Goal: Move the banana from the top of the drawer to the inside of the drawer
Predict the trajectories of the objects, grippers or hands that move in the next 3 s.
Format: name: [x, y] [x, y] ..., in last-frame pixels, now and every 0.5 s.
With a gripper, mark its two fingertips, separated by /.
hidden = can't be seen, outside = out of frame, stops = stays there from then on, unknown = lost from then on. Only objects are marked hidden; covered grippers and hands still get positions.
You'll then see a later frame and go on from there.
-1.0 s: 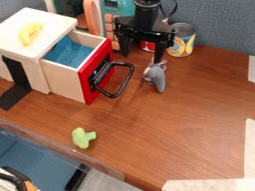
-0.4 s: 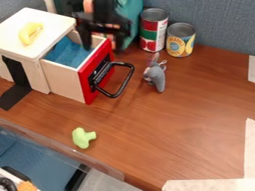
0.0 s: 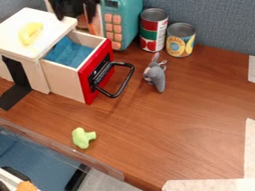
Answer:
yellow toy banana: [29, 33] [30, 33] [31, 32] [34, 34] [33, 34] [56, 26] [73, 33]
black robot gripper: [60, 19]/[90, 22] [9, 12]/[37, 15] [20, 30]/[46, 31] [20, 34]/[44, 36] [25, 35]/[40, 37] [50, 27]/[64, 29] [66, 32]/[81, 34]

